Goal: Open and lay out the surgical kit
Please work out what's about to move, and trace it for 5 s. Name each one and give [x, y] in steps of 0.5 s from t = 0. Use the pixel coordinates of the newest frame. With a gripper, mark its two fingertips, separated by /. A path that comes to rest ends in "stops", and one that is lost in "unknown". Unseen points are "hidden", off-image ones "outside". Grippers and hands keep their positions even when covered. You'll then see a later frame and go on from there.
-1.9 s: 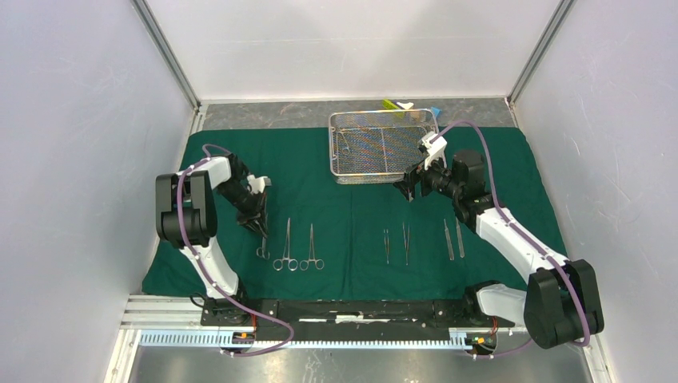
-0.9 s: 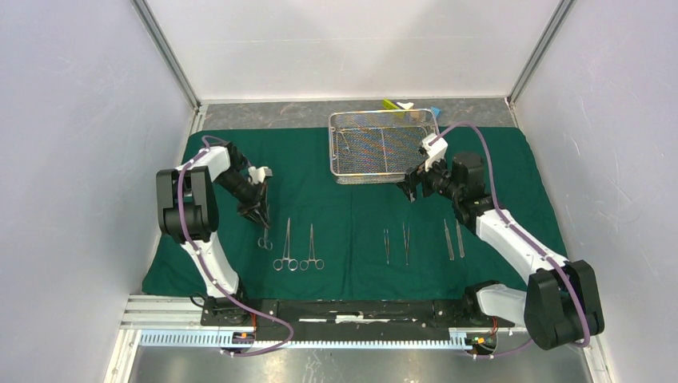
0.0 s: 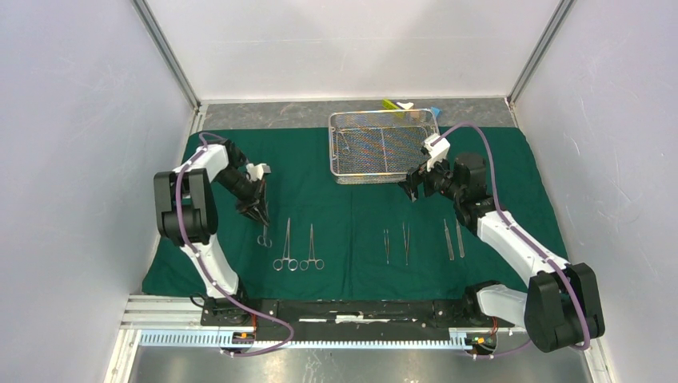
steel surgical scissors: [264, 231] [263, 238] [264, 240] [265, 240] [265, 239] [266, 238] [265, 240] [265, 242] stops
robot's left gripper: [268, 224]/[268, 224] [264, 231]/[265, 231] [262, 234]/[265, 233] [258, 211]/[268, 210] [268, 210]/[275, 210] [269, 213]/[272, 213] [270, 214]/[271, 214] [273, 218]/[273, 218] [269, 223]/[269, 223] [268, 225]/[269, 225] [259, 203]/[275, 205]

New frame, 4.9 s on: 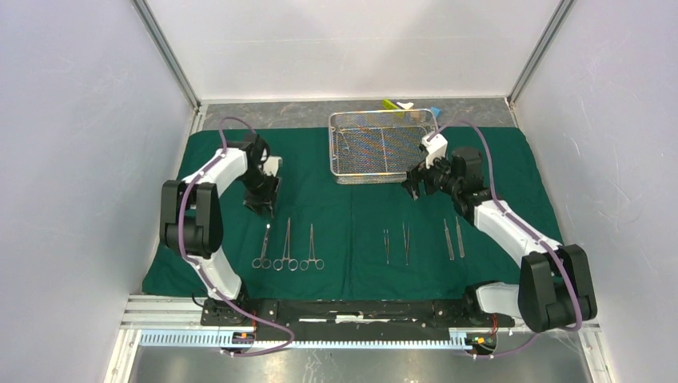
steel ring-handled forceps: [343, 139] [343, 139] [343, 139] [343, 139] [343, 139] [342, 140] [343, 140] [344, 139] [351, 142] [362, 149] [369, 153]
robot's left gripper: [262, 215]/[273, 216] [253, 178]/[280, 182] [260, 166]/[285, 170] [263, 165]/[288, 169] stops
robot's right gripper: [402, 182]/[421, 168] [368, 140]/[386, 124] [344, 144]/[356, 132] [345, 144]/[349, 141] [361, 145]/[361, 145] [355, 136]/[362, 130] [339, 137]/[351, 126] [341, 133]/[346, 129] [347, 135]/[347, 135] [357, 142]/[357, 142] [372, 135]/[372, 135]

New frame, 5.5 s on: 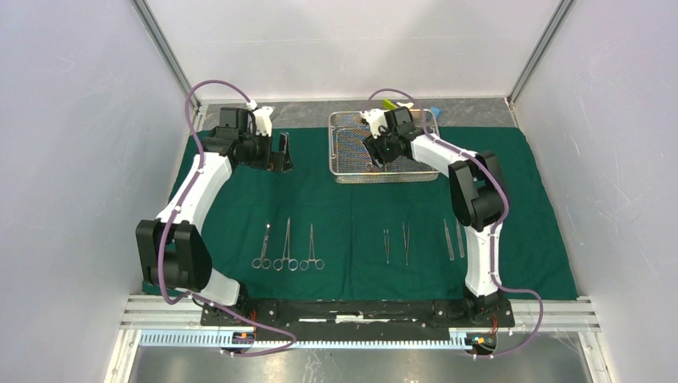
robot's right gripper: [374, 161]/[385, 152] [373, 164]/[384, 155] [370, 166]/[381, 157] [372, 162]/[378, 158] [378, 159]/[378, 159] [378, 158]/[378, 158] [379, 155]/[379, 155] [384, 142]/[384, 142] [385, 142]/[385, 142] [376, 143]/[380, 141] [376, 144]/[378, 144]

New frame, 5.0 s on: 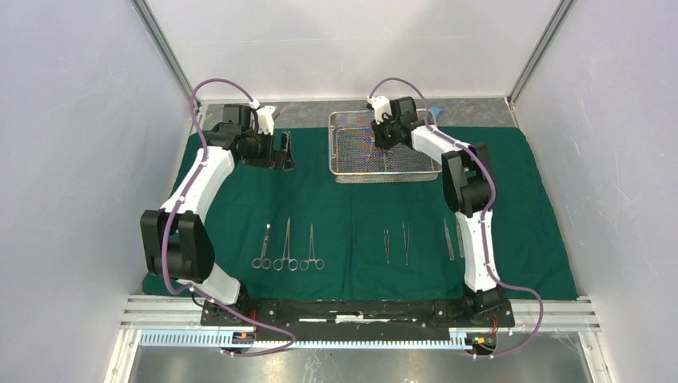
steel ring-handled forceps: [375, 148] [377, 147] [379, 137] [379, 128] [374, 140] [369, 151] stops
robot's left gripper: [269, 162]/[293, 166] [269, 162]/[293, 166] [269, 162]/[293, 166] [277, 157]/[299, 160] [324, 130]/[339, 127] [356, 135]/[368, 130] [364, 134]/[372, 130] [368, 133]/[371, 131] stops
robot's right gripper: [376, 144]/[377, 144] [377, 143]/[377, 143] [381, 134]/[381, 134] [382, 125]/[382, 125] [376, 128]/[376, 128] [371, 139]/[371, 139] [371, 139]/[371, 139] [371, 139]/[371, 139] [371, 141]/[371, 140] [367, 146]/[380, 135] [363, 153]/[376, 143]

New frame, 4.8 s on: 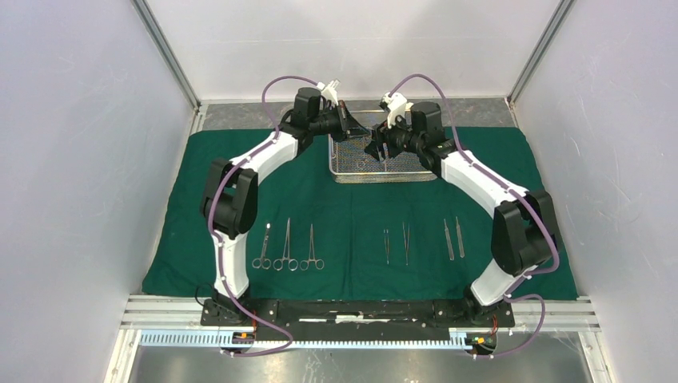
steel ring-handled forceps: [367, 151] [368, 151] [369, 152] [371, 154] [370, 157] [368, 162] [366, 166] [355, 200] [343, 239] [339, 249] [338, 247]
robot's left gripper: [370, 133]/[370, 133] [371, 135]/[371, 135] [371, 136]/[371, 136] [371, 137]/[371, 137] [370, 139]/[370, 139] [369, 137]/[369, 137] [368, 140]/[368, 140] [358, 181]/[358, 181] [346, 231]/[346, 231] stops
robot's right gripper: [365, 149]/[378, 139] [361, 156]/[371, 149] [364, 154]/[368, 152] [367, 154]/[367, 154] [366, 154]/[366, 154] [363, 155]/[370, 150] [365, 155]/[379, 145] [394, 154]/[409, 144] [408, 165]/[424, 153] stops

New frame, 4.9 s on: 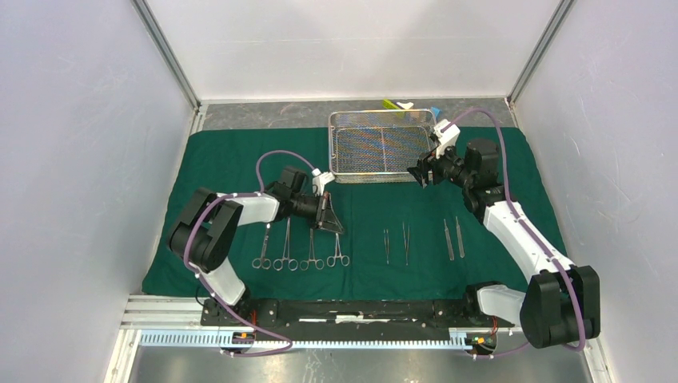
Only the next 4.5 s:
robot's left gripper: [344, 231]/[344, 231] [343, 232]/[343, 232] [339, 235]/[341, 235] [338, 231]/[344, 231] [337, 231]/[345, 231] [333, 227]/[346, 228] [320, 199]/[339, 207] [307, 149]/[331, 159] [316, 153]/[338, 158] [325, 155]/[338, 157]
robot's right gripper: [408, 167]/[424, 154] [408, 167]/[424, 154] [407, 168]/[423, 156] [407, 169]/[423, 156] [407, 170]/[423, 157] [407, 170]/[424, 157] [407, 160]/[425, 147] [383, 149]/[400, 135] [385, 157]/[400, 145] [403, 147]/[413, 133]

